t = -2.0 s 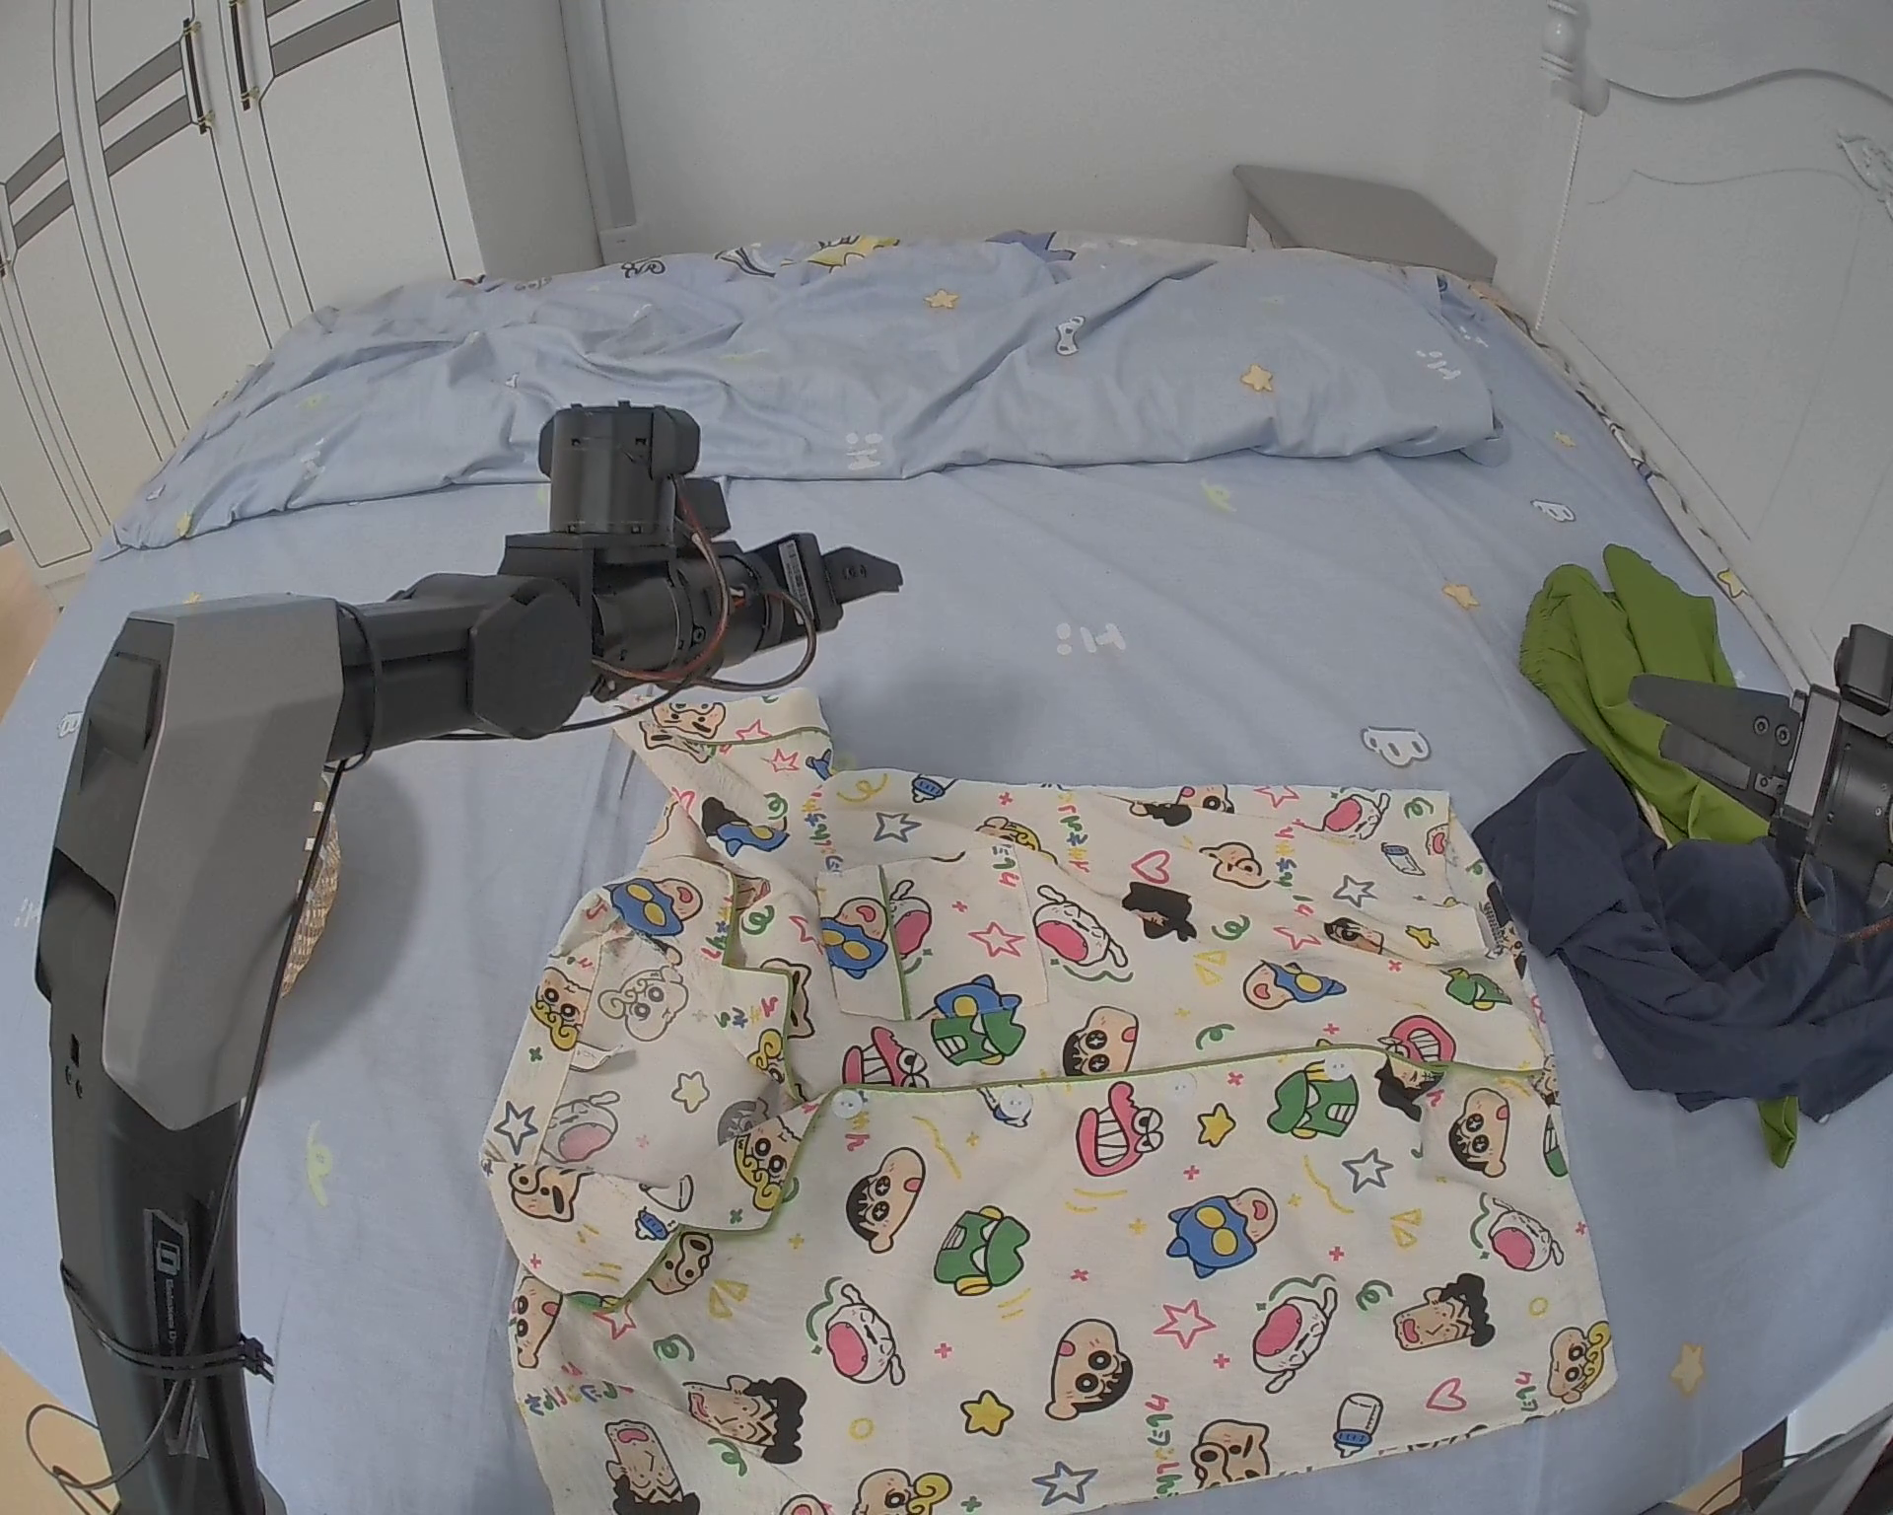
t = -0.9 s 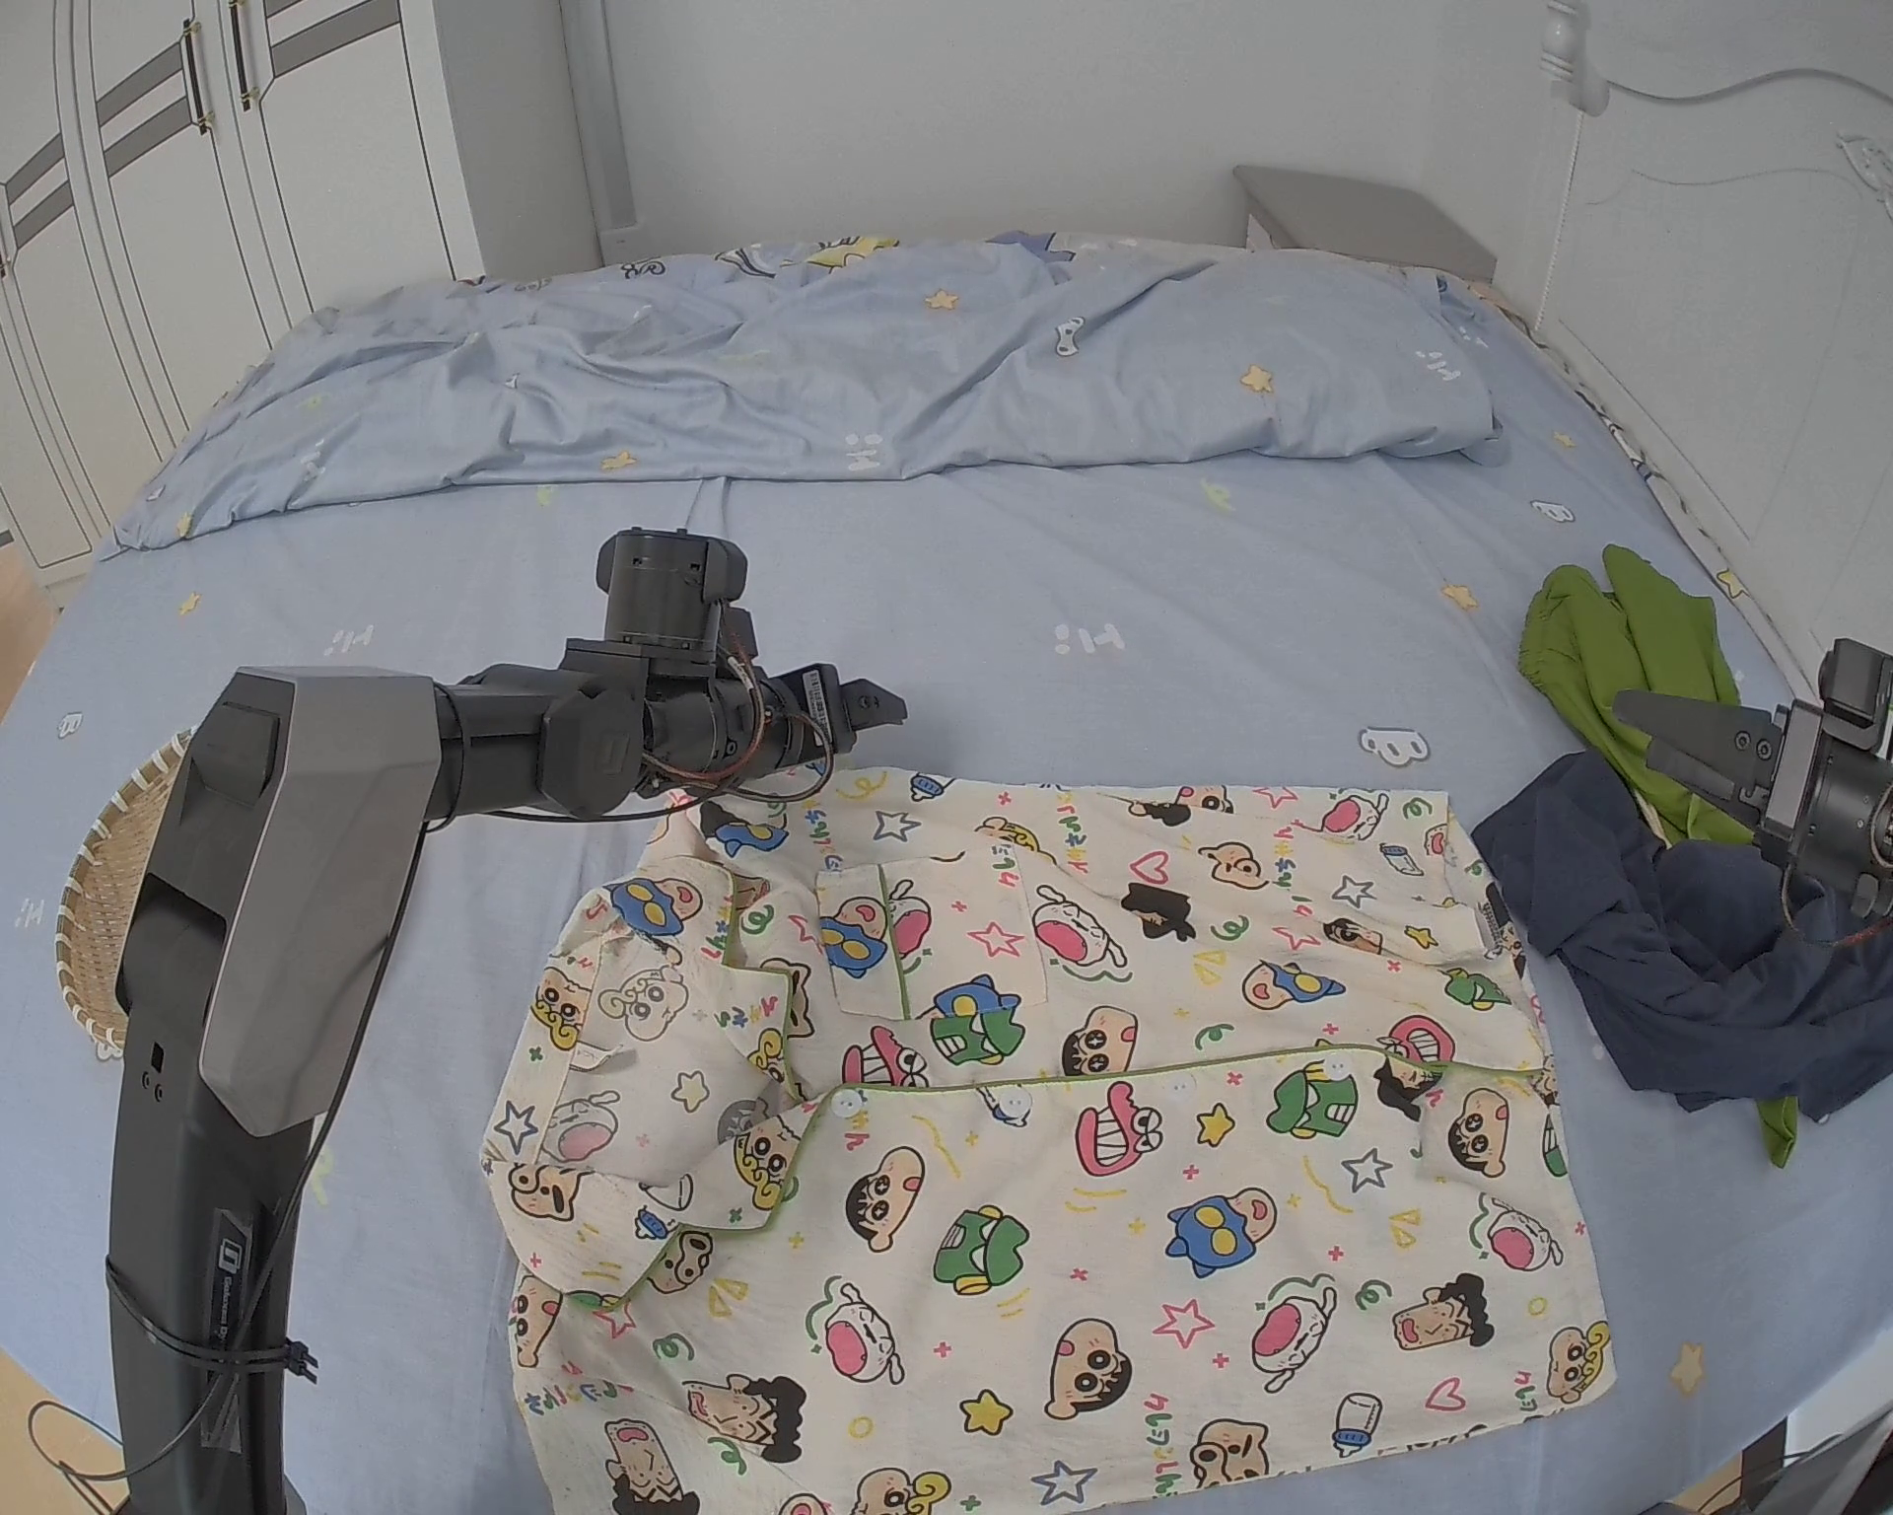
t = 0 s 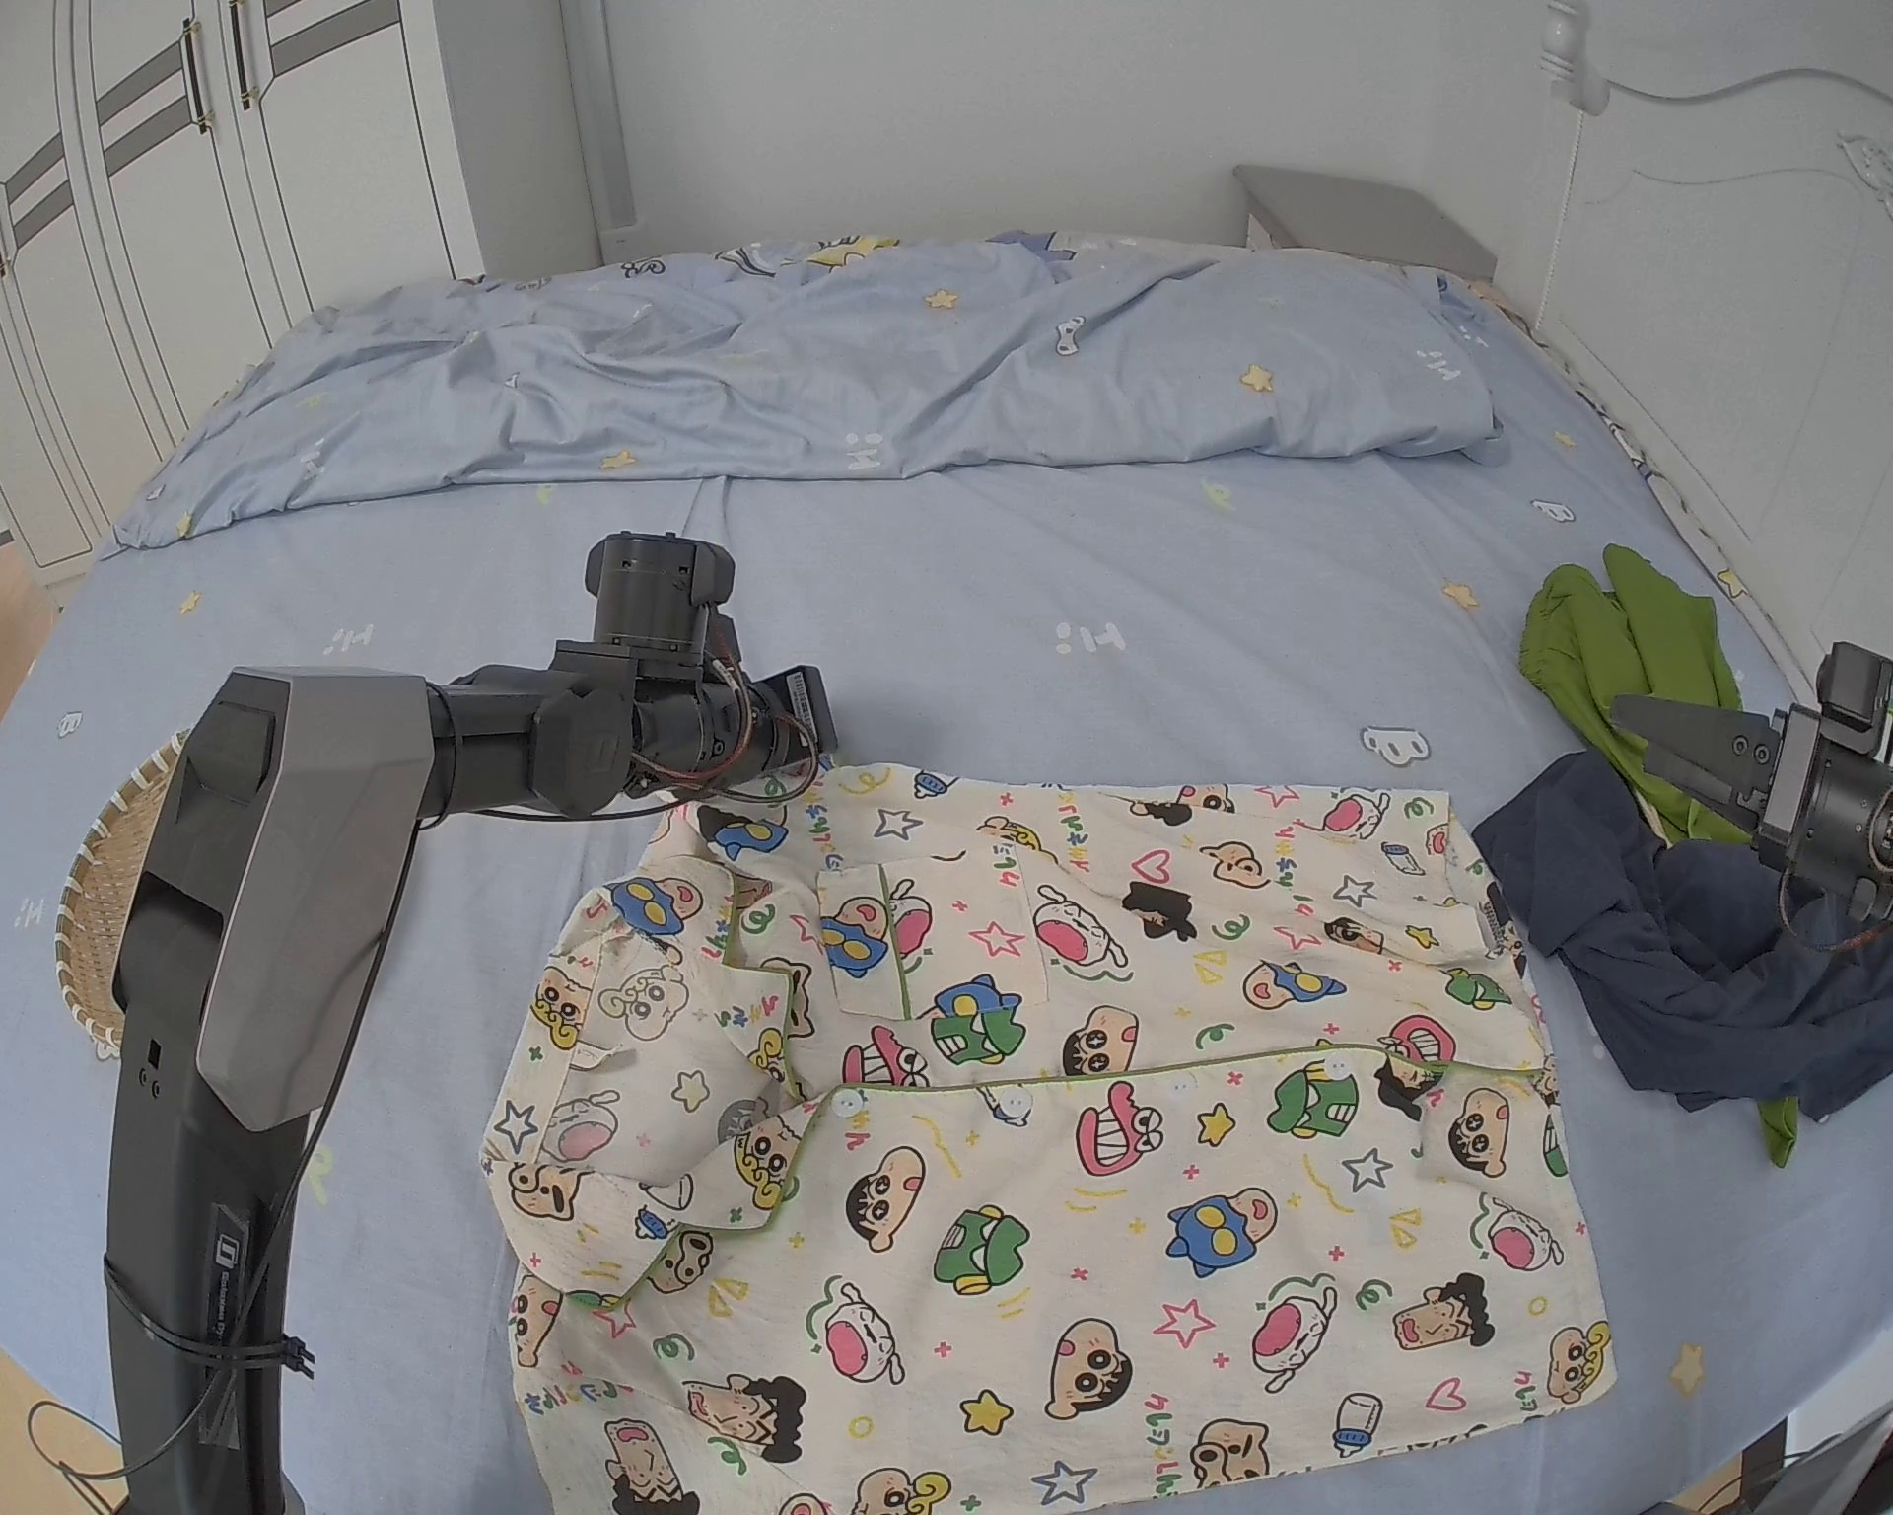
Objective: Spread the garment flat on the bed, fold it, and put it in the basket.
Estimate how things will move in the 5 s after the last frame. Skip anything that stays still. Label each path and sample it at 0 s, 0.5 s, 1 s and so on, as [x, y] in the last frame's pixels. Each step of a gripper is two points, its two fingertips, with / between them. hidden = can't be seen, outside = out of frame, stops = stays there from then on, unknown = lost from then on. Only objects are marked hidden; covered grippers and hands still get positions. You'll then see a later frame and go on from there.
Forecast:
robot's left gripper: [805, 736]/[814, 733] [830, 719]/[839, 716] [850, 782]/[859, 778] [838, 777]/[847, 774] [847, 649]/[856, 646] [859, 607]/[868, 605] [818, 621]/[936, 595] [796, 547]/[913, 484] [644, 738]/[735, 627] [531, 1157]/[594, 1073] [515, 1252]/[566, 1193]
robot's right gripper: [1606, 715]/[1637, 759] [1608, 706]/[1639, 743] [1612, 703]/[1642, 738] [1615, 702]/[1644, 734] [1617, 701]/[1646, 732] [1620, 700]/[1648, 730] [1620, 699]/[1649, 728] [1628, 693]/[1654, 724] [1638, 792]/[1662, 837] [1604, 1045]/[1640, 1072] [1580, 1172]/[1623, 1190]

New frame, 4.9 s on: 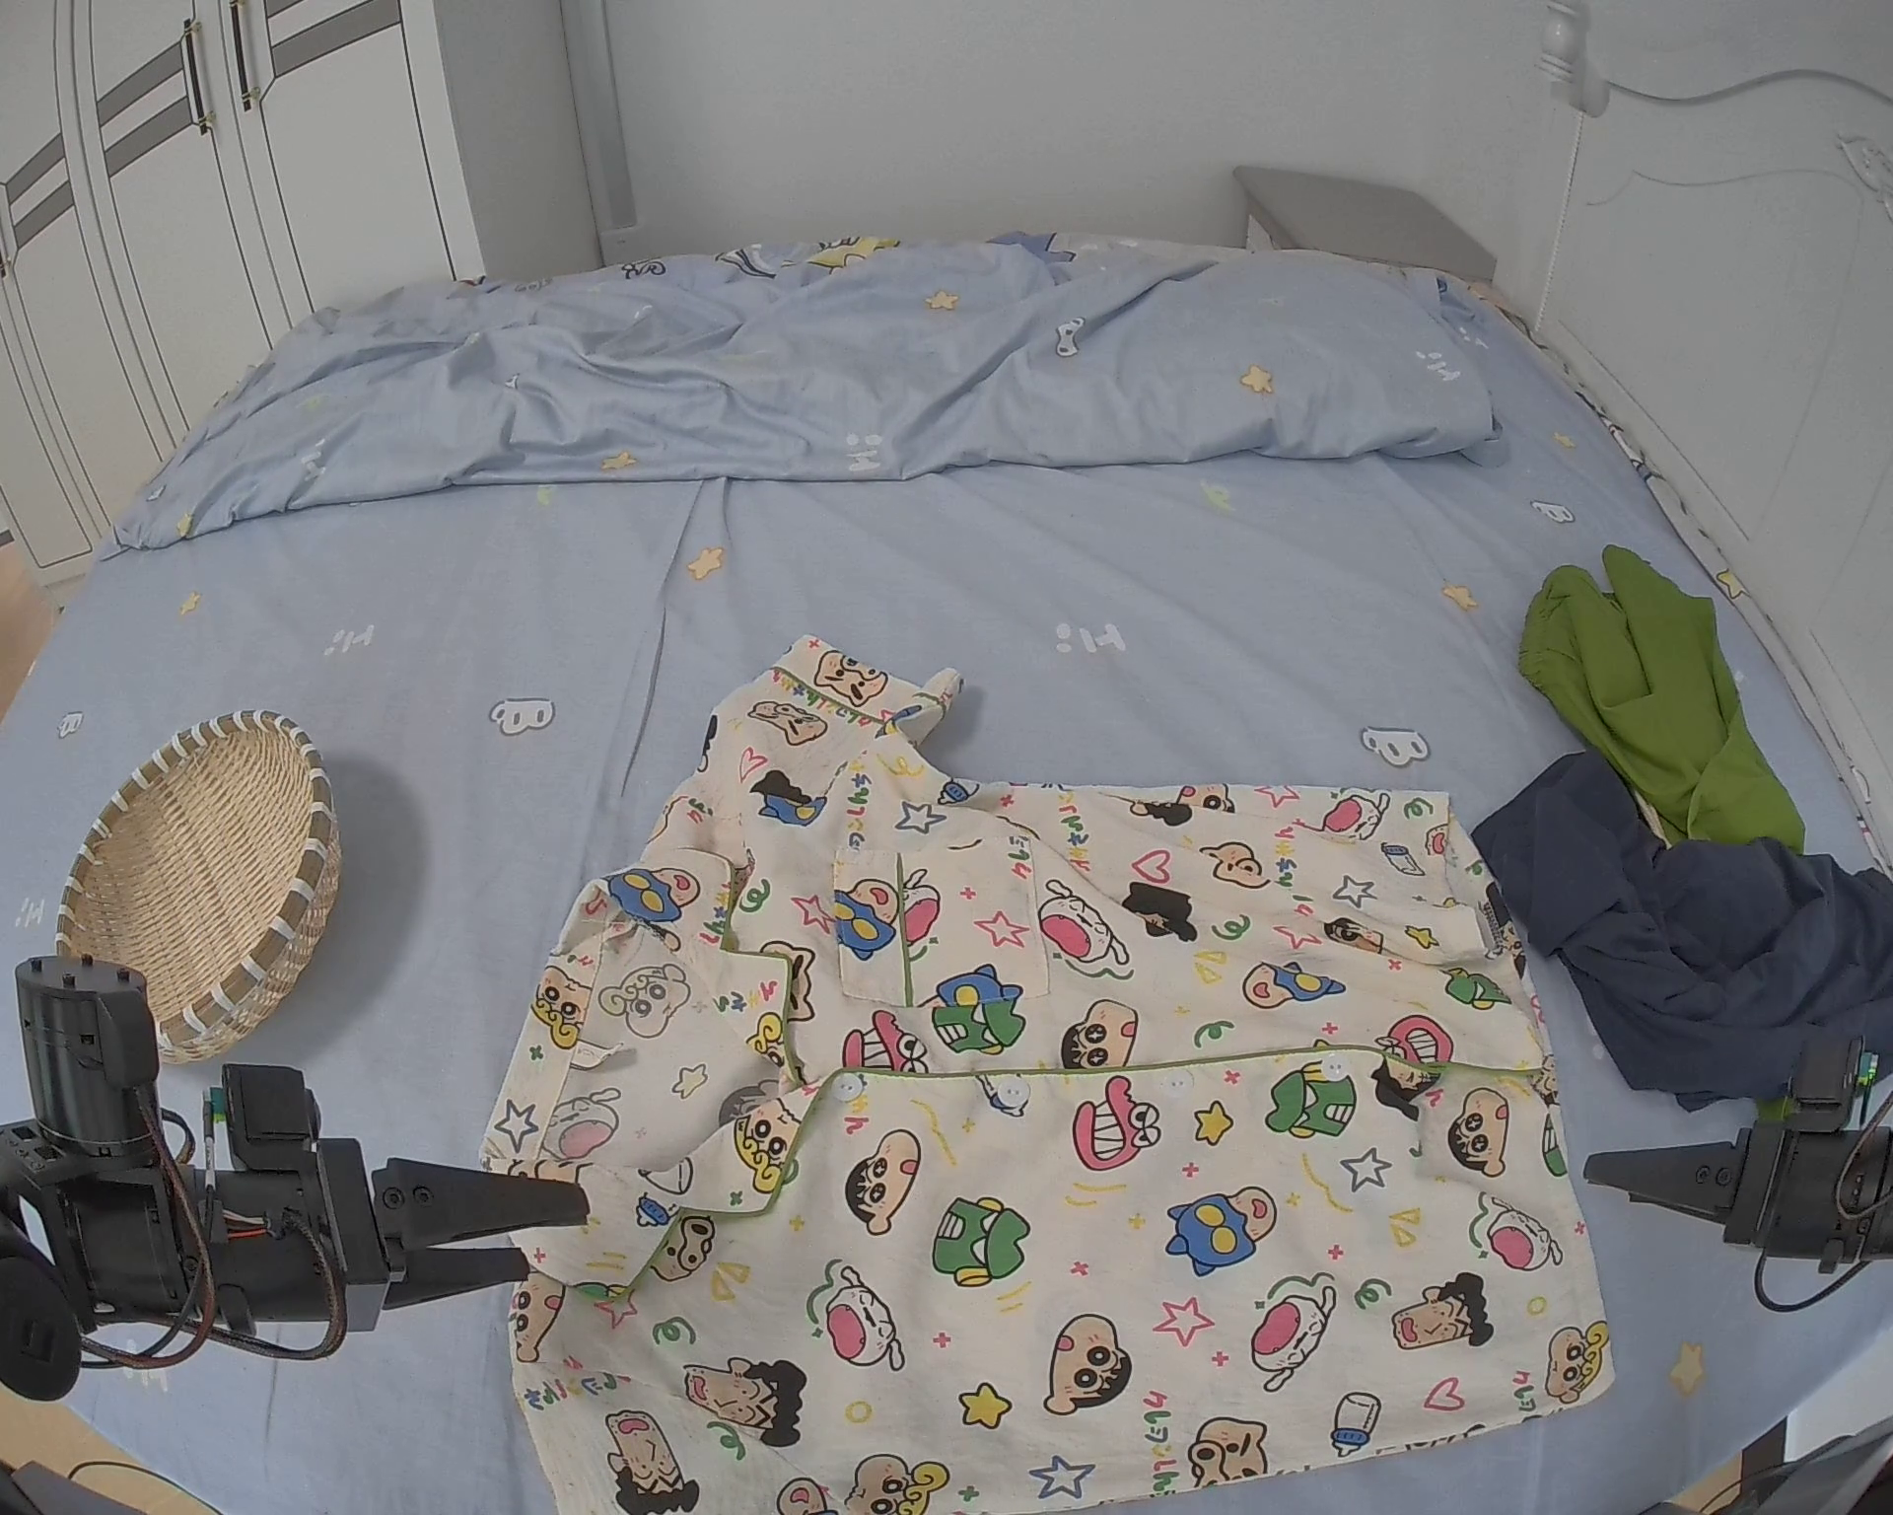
cream cartoon-print pajama shirt: [1035, 1115] [1023, 1046] [1017, 1011] stops
robot's left gripper: [516, 1250]/[566, 1191] [518, 1259]/[570, 1199] [525, 1279]/[592, 1235] [534, 1302]/[599, 1262] [536, 1273]/[599, 1233] [552, 1269]/[615, 1231] [568, 1281]/[633, 1245] [592, 1275]/[608, 1265] [574, 1253]/[577, 1250] stops
robot's right gripper: [1581, 1170]/[1624, 1187] [1577, 1177]/[1621, 1195] [1573, 1184]/[1617, 1201] [1572, 1189]/[1616, 1205] [1572, 1191]/[1616, 1206] [1573, 1185]/[1617, 1197] [1573, 1187]/[1617, 1198] [1574, 1181]/[1617, 1196] [1554, 1189]/[1601, 1219] [1540, 1221]/[1584, 1247] [1528, 1225]/[1570, 1256]

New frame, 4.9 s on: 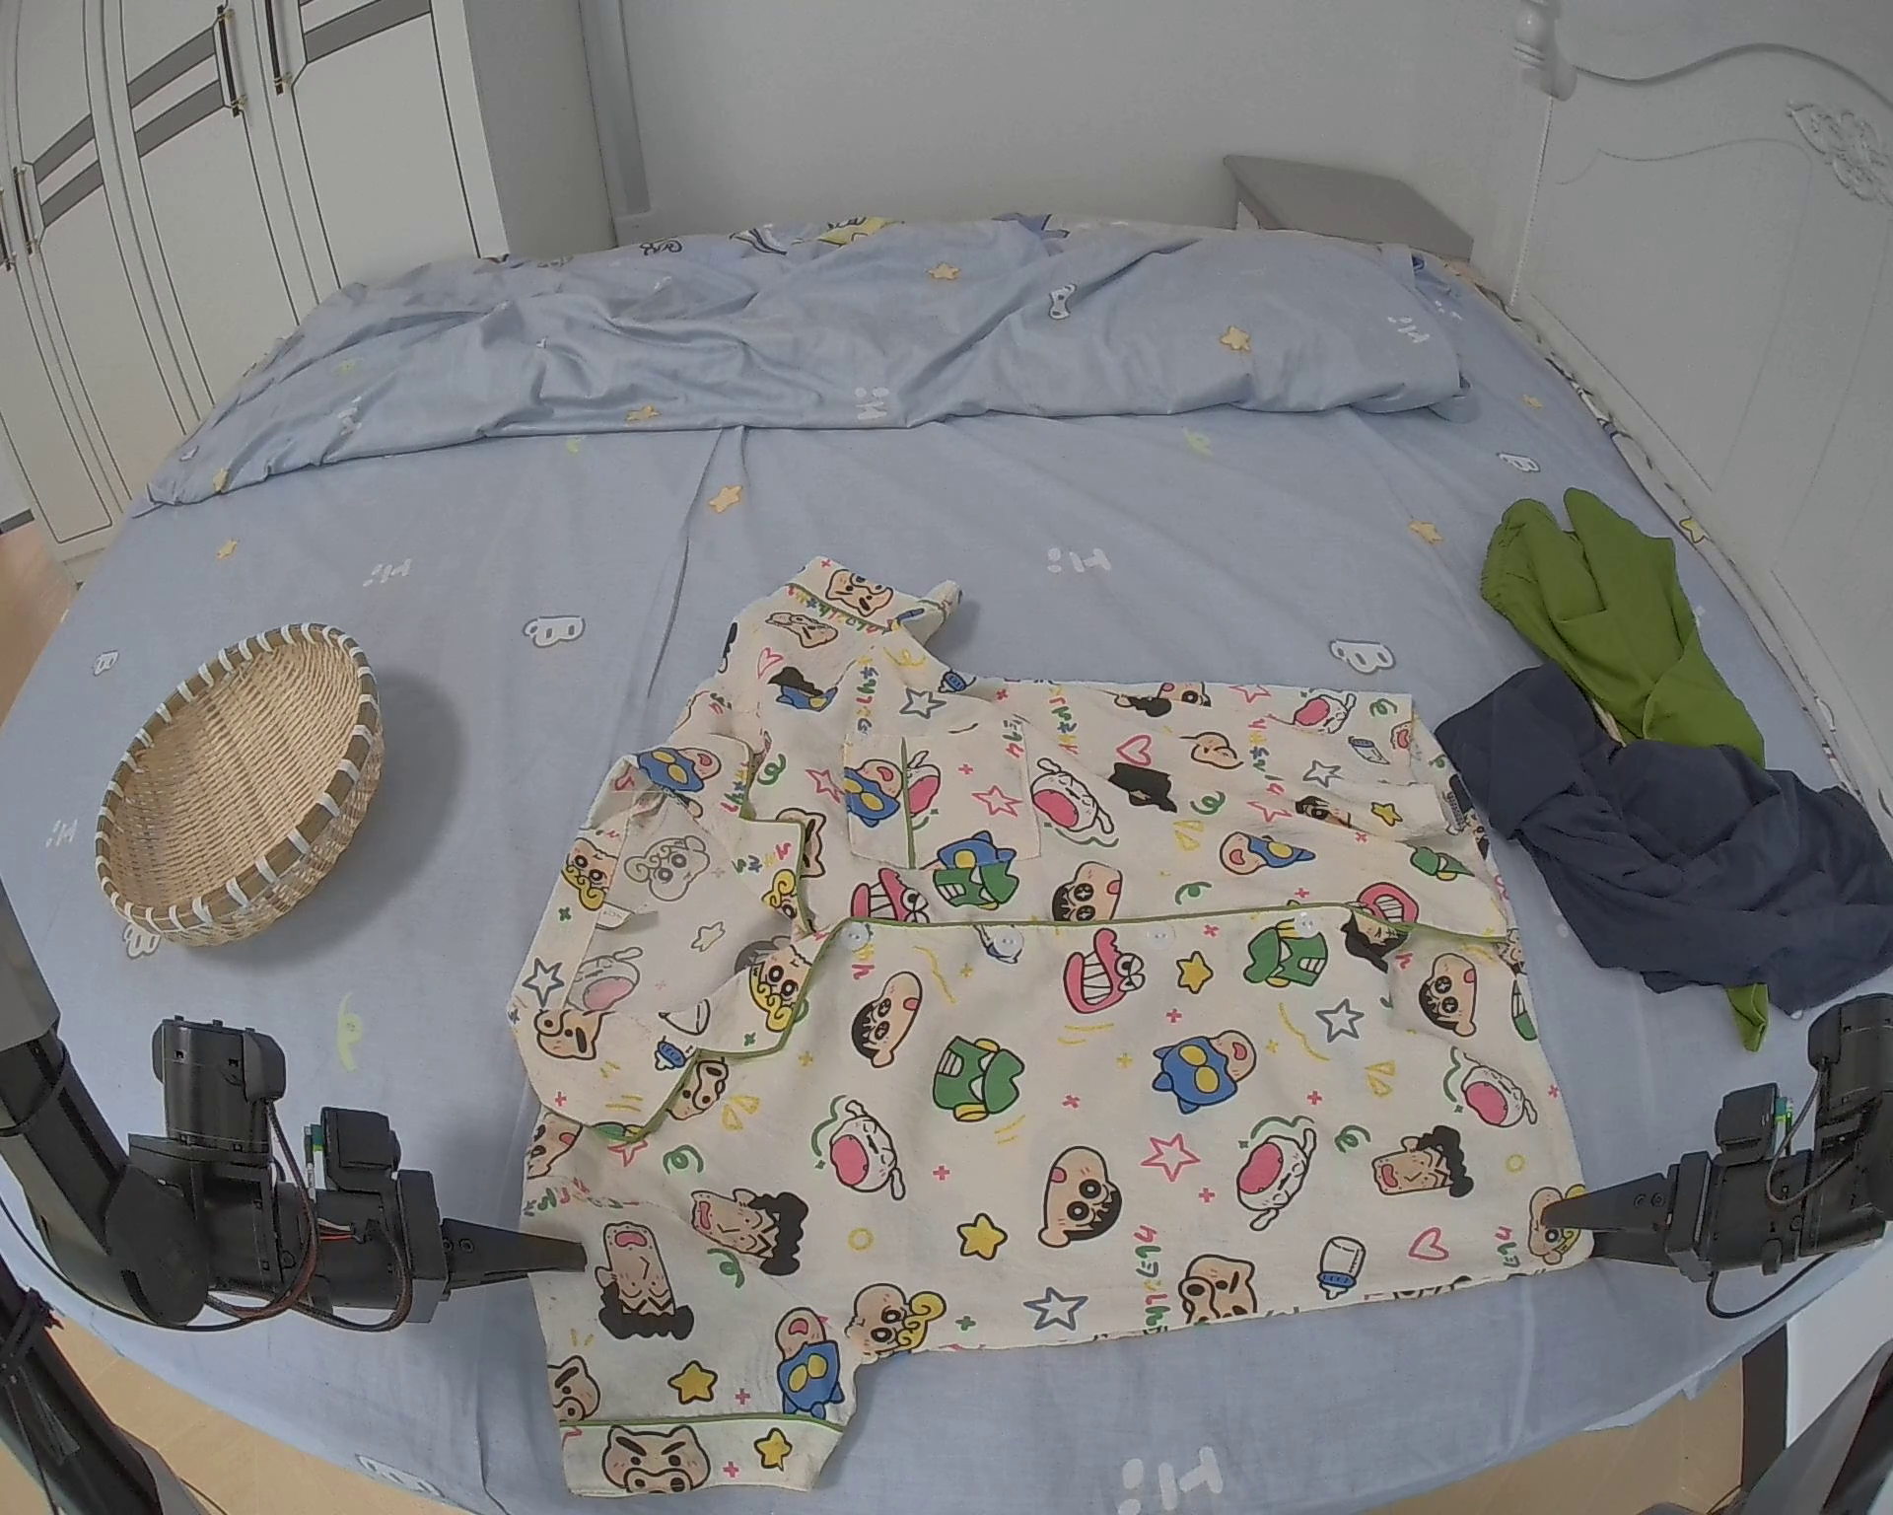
cream cartoon-print pajama shirt: [1014, 1009] [1014, 1009] [1014, 1009] [1013, 993] [1012, 968] [1014, 916] [1014, 882] [1014, 869] stops
robot's left gripper: [568, 1249]/[570, 1247] [568, 1250]/[570, 1248] [568, 1250]/[570, 1248] [564, 1230]/[567, 1228] [542, 1103]/[543, 1100] [552, 963]/[554, 960] [593, 852]/[595, 848] [615, 825]/[617, 821] [616, 801]/[619, 798] [602, 834]/[648, 768] [529, 774]/[577, 690]
robot's right gripper: [1537, 1221]/[1580, 1251] [1519, 1223]/[1551, 1260] [1546, 1237]/[1548, 1240] [1548, 1221]/[1551, 1224] [1557, 1116]/[1559, 1118] [1543, 984]/[1545, 986] [1510, 889]/[1513, 892] [1477, 878]/[1480, 881] [1473, 874]/[1475, 877] [1452, 857]/[1488, 895] [1481, 809]/[1519, 859]

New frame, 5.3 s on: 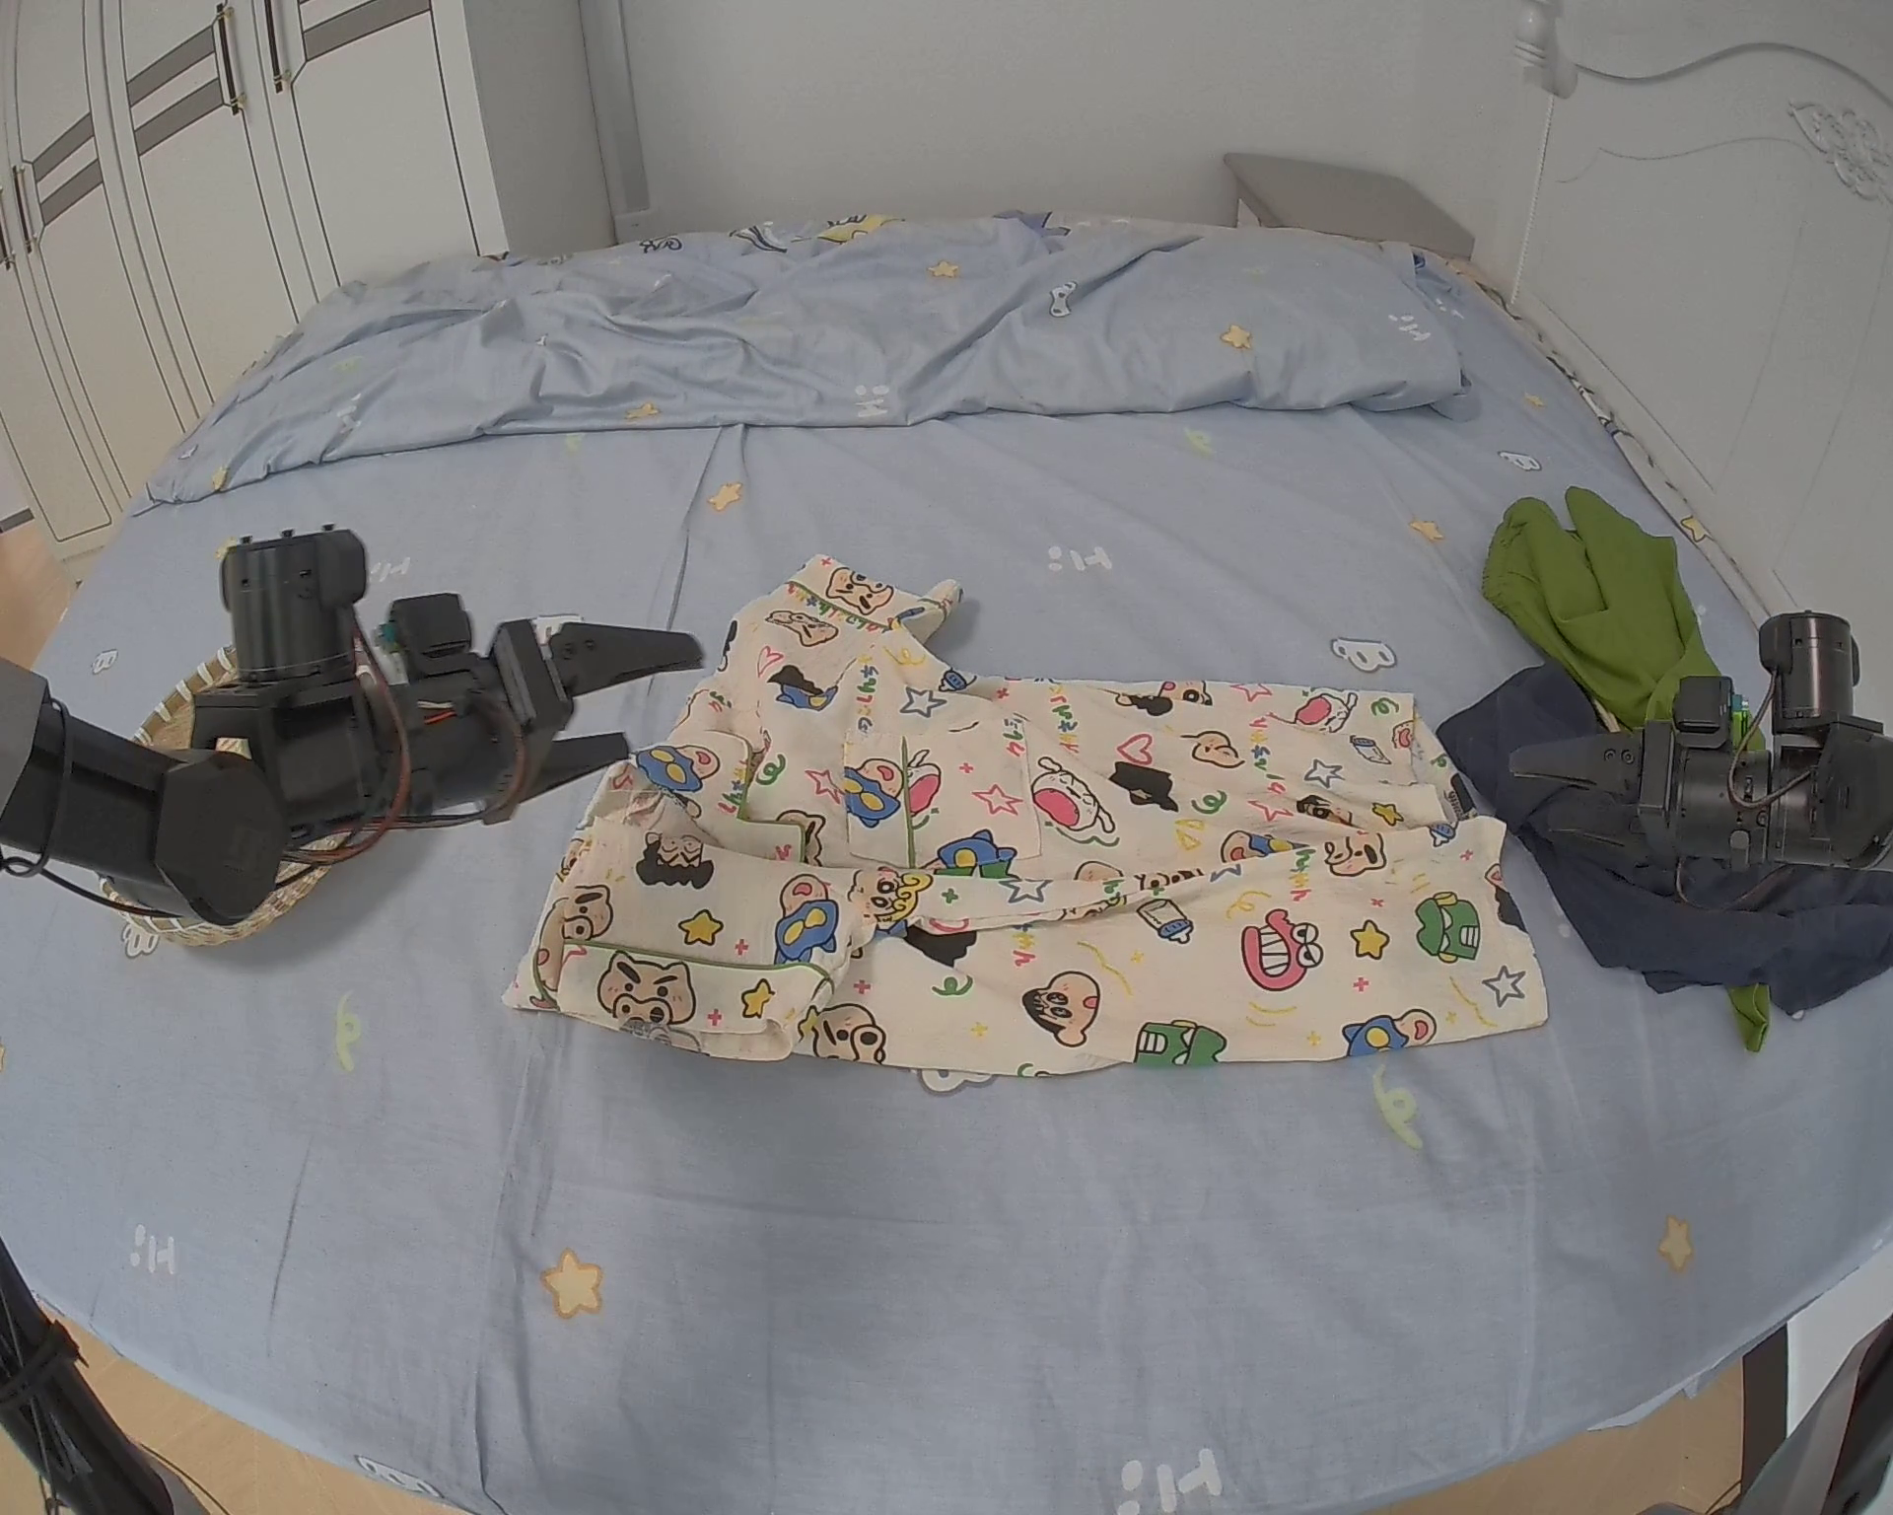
robot's left gripper: [622, 741]/[690, 652] [876, 874]/[1003, 811] [949, 954]/[1088, 912] [942, 912]/[1079, 866] [948, 845]/[1073, 785] [953, 881]/[1084, 821] [913, 912]/[1042, 832] [719, 1086]/[798, 982] [629, 1107]/[681, 1013] [623, 1045]/[659, 945] [627, 1014]/[664, 910]
robot's right gripper: [1510, 769]/[1546, 821] [1526, 737]/[1561, 786] [1523, 735]/[1559, 781] [1524, 731]/[1560, 777] [1526, 730]/[1562, 775] [1526, 730]/[1562, 775] [1528, 737]/[1564, 782] [1558, 825]/[1585, 878] [1558, 854]/[1580, 900] [1592, 788]/[1605, 837] [1624, 765]/[1631, 812]

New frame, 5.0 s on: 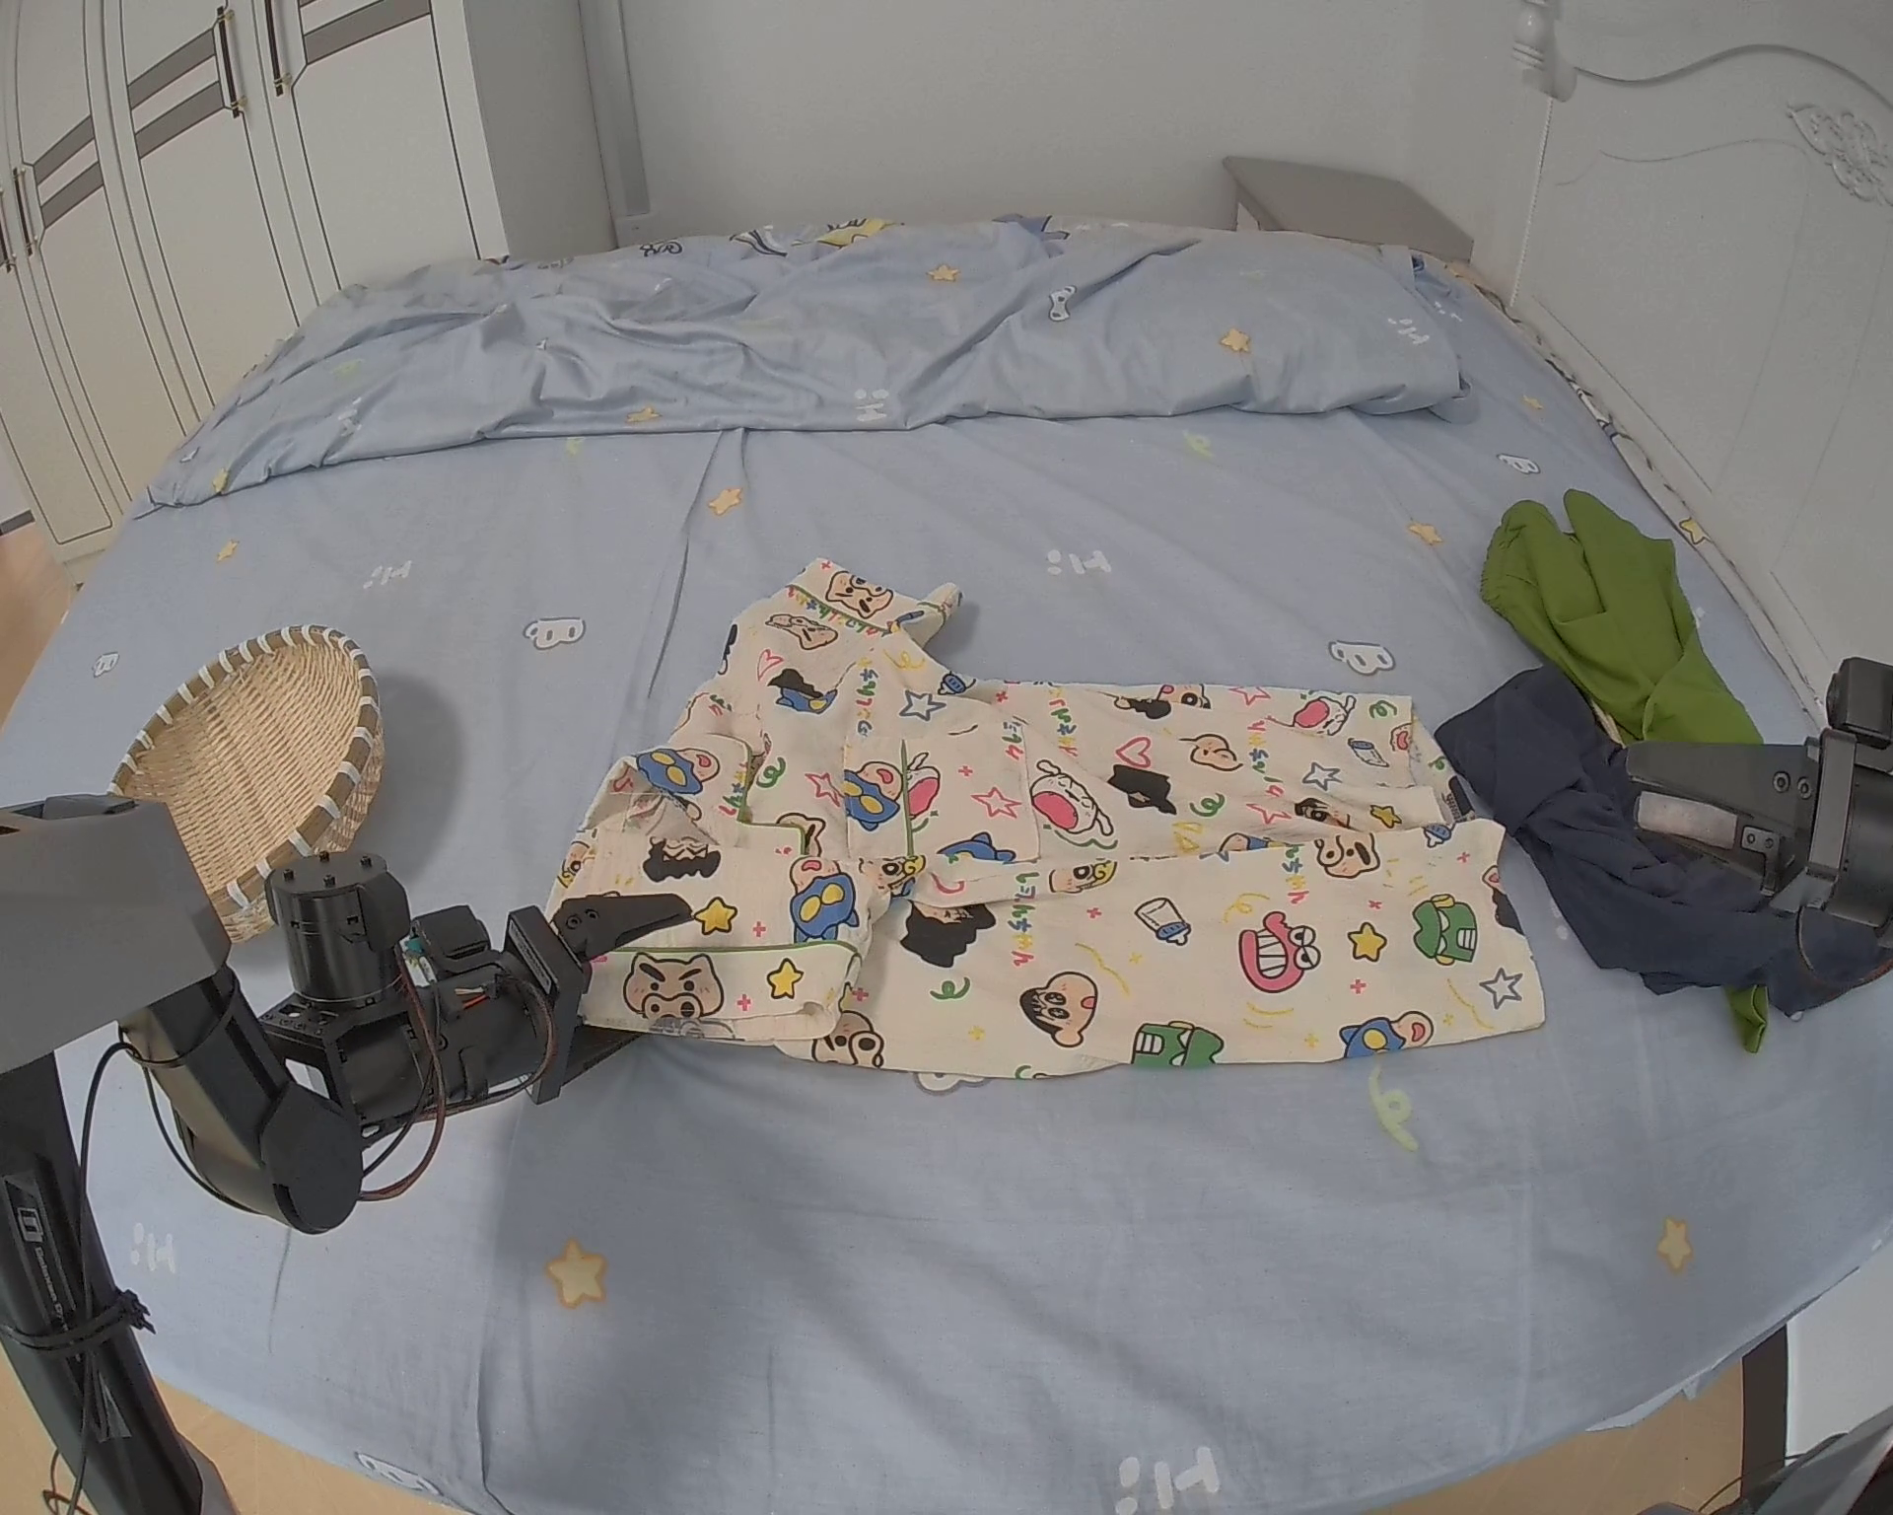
cream cartoon-print pajama shirt: [1017, 858] [1017, 858] [1017, 858] [1017, 859] [1017, 861] [1017, 861] [1017, 861] [1014, 863] [1009, 907] [1004, 985] [996, 1077]
robot's left gripper: [627, 1014]/[664, 910] [638, 962]/[642, 952] [643, 969]/[646, 958] [641, 986]/[645, 976] [637, 989]/[640, 979] [634, 988]/[638, 978] [635, 987]/[638, 978] [630, 982]/[634, 972] [601, 1048]/[605, 1037] [559, 1176]/[564, 1167] [543, 1286]/[549, 1278]
robot's right gripper: [1624, 765]/[1631, 812] [1629, 771]/[1635, 817] [1569, 939]/[1593, 986] [1526, 1001]/[1553, 1054] [1503, 970]/[1516, 1040] [1486, 951]/[1497, 1027] [1493, 934]/[1501, 1010] [1493, 978]/[1493, 983] [1512, 1004]/[1513, 1011] [1548, 1132]/[1549, 1138] [1550, 1265]/[1552, 1269]

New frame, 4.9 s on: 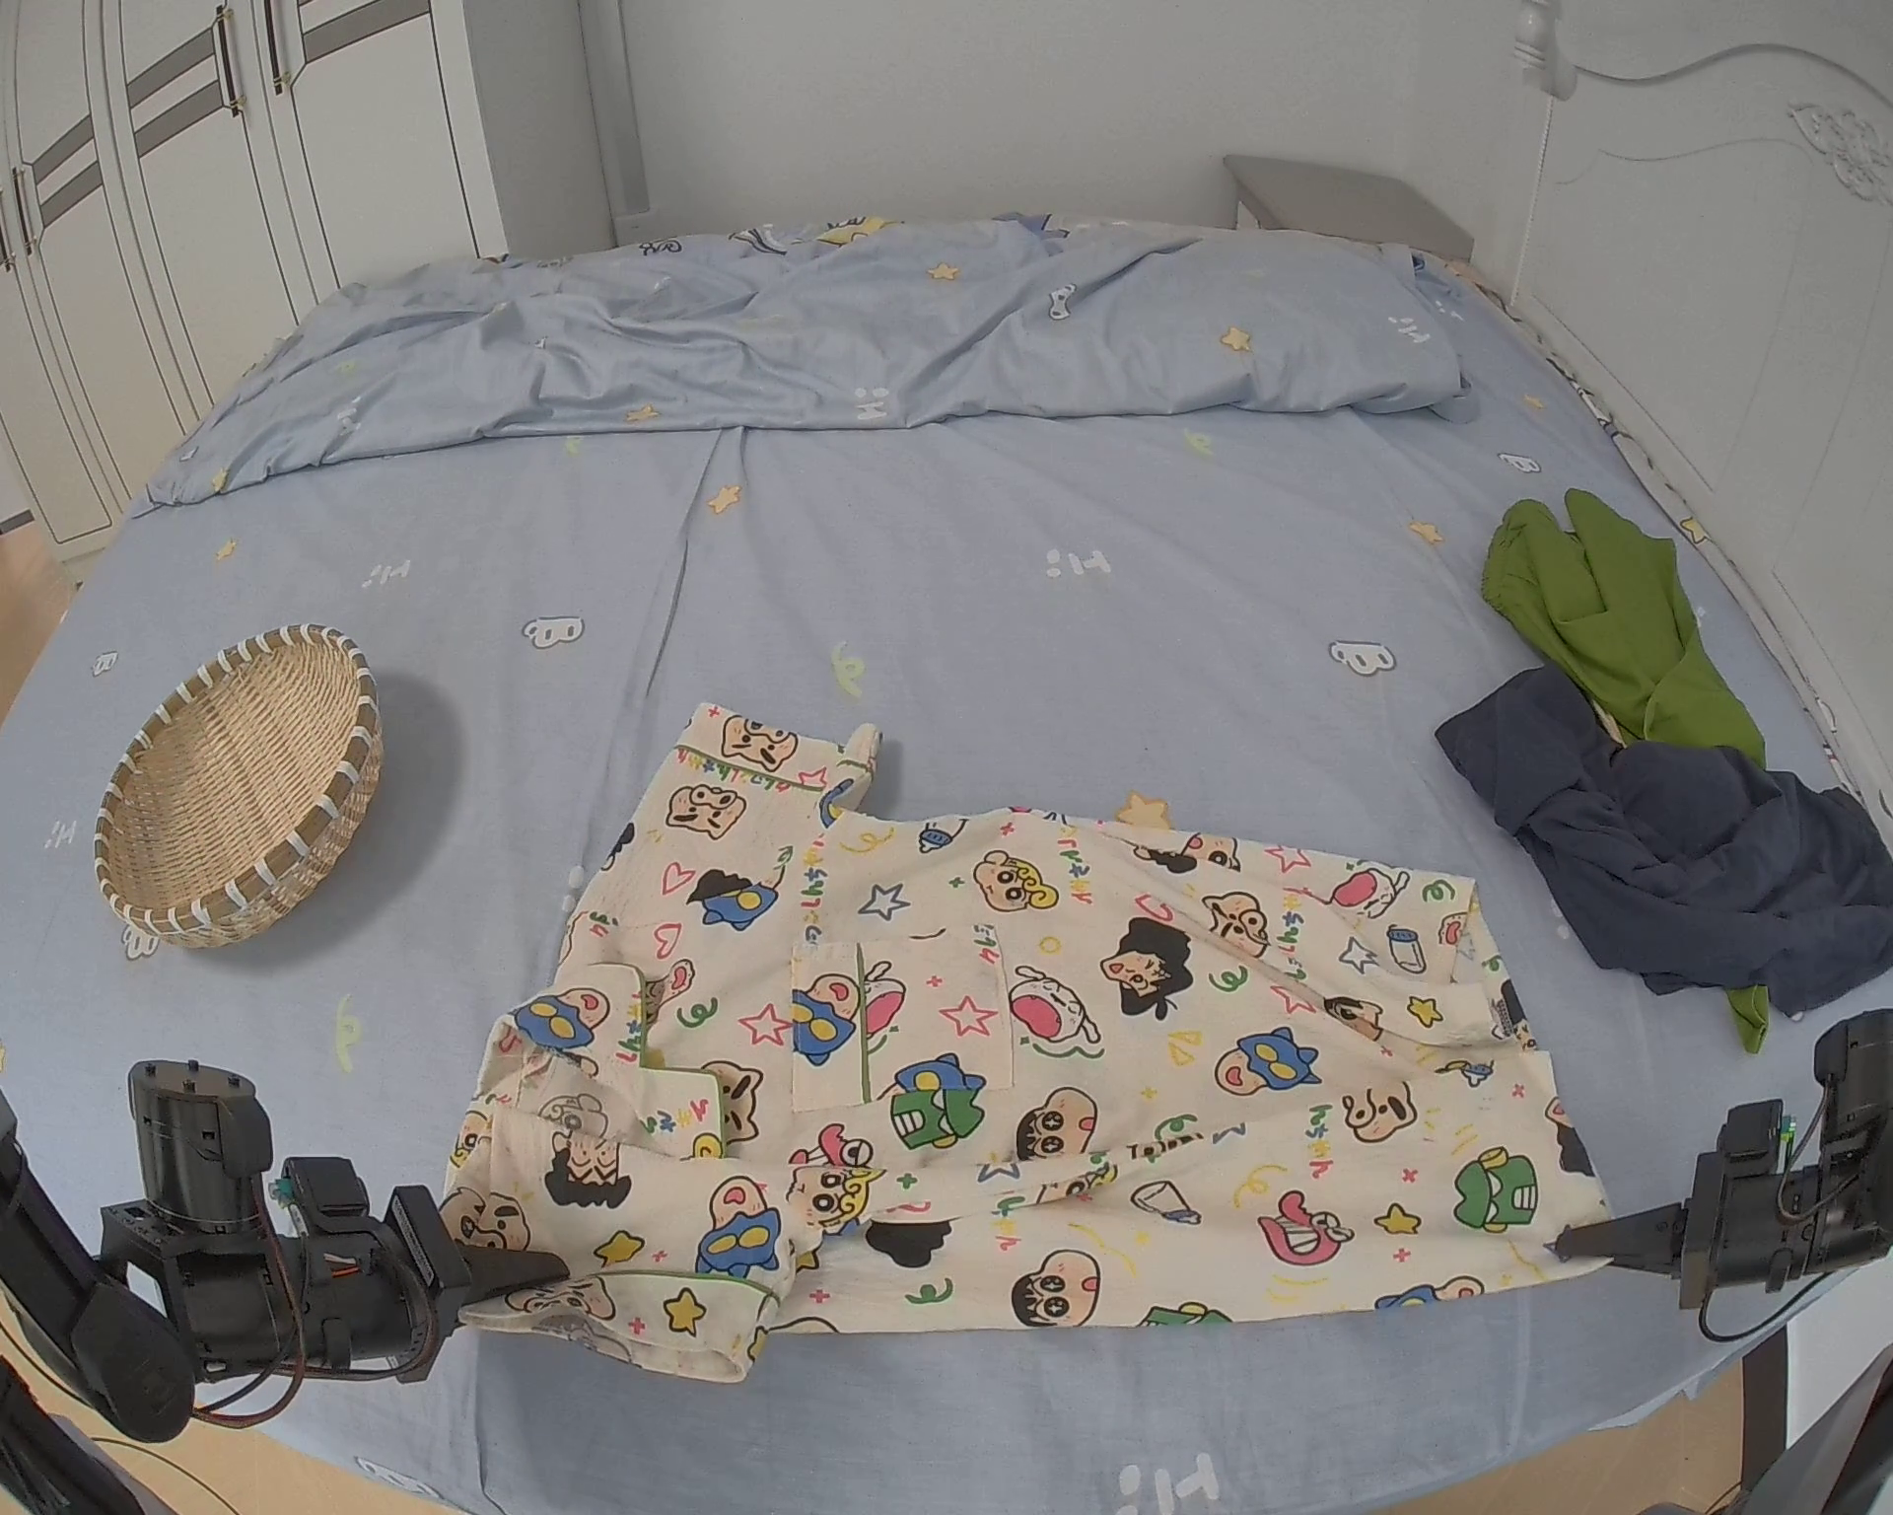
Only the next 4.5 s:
cream cartoon-print pajama shirt: [997, 1068] [994, 1113] stops
robot's left gripper: [546, 1268]/[551, 1259] [536, 1328]/[543, 1321] [543, 1343]/[553, 1334] [511, 1375]/[587, 1309] [454, 1429]/[536, 1364] [346, 1169]/[423, 1083] [427, 812]/[516, 696] [499, 790]/[596, 678] [507, 800]/[606, 690] [508, 800]/[607, 691]
robot's right gripper: [1553, 1243]/[1554, 1247] [1550, 1293]/[1551, 1296] [1552, 1291]/[1554, 1294] [1539, 1268]/[1567, 1309] [1598, 1177]/[1626, 1215] [1632, 981]/[1661, 1016] [1511, 816]/[1555, 854] [1439, 866]/[1488, 905] [1427, 902]/[1478, 935] [1391, 914]/[1450, 940]

